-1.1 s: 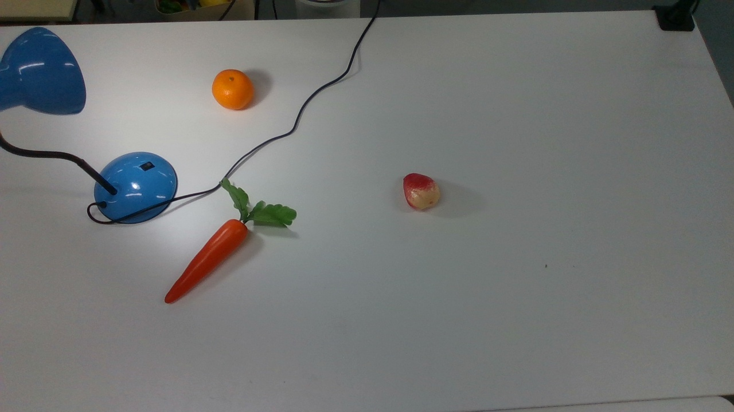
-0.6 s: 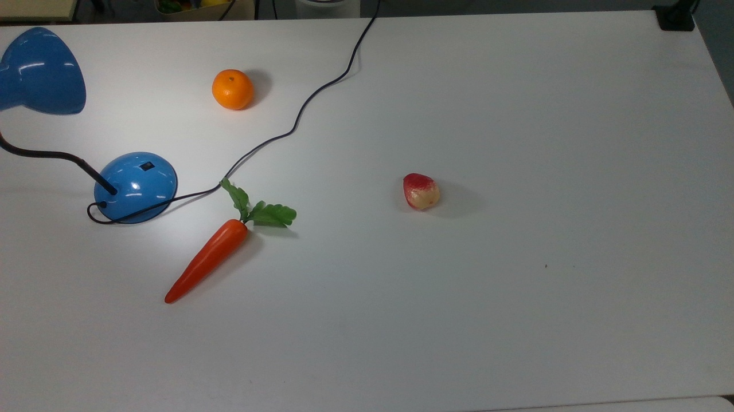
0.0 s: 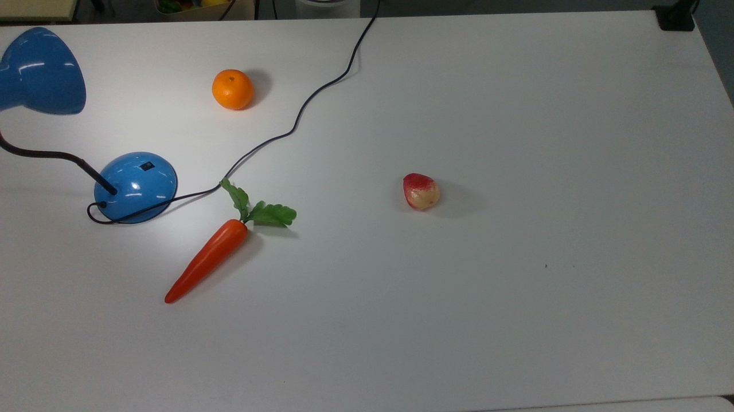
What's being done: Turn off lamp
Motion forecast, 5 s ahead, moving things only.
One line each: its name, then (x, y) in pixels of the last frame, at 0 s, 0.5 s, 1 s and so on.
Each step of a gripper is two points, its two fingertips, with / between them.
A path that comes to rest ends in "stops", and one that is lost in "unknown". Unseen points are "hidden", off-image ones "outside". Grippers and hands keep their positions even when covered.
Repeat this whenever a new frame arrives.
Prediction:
gripper: outside/(194, 0) outside outside/(193, 0) (167, 3)/(173, 3) (166, 5)/(166, 5) (169, 35)/(169, 35) (168, 64)/(168, 64) (169, 75)/(170, 76) (156, 80)/(156, 80) (152, 81)/(152, 81) (155, 109)/(156, 109)

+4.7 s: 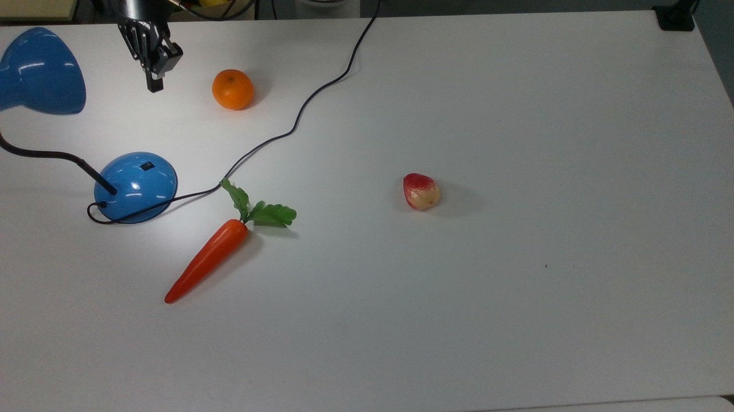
gripper: (156, 91)/(156, 91) (153, 118)/(153, 119) (151, 138)/(151, 138) (145, 150)/(145, 150) (144, 161)/(144, 161) (146, 165)/(146, 165) (150, 167)/(150, 167) (150, 168)/(150, 168) (151, 168)/(151, 168) (163, 169)/(163, 169) (183, 107)/(183, 107)

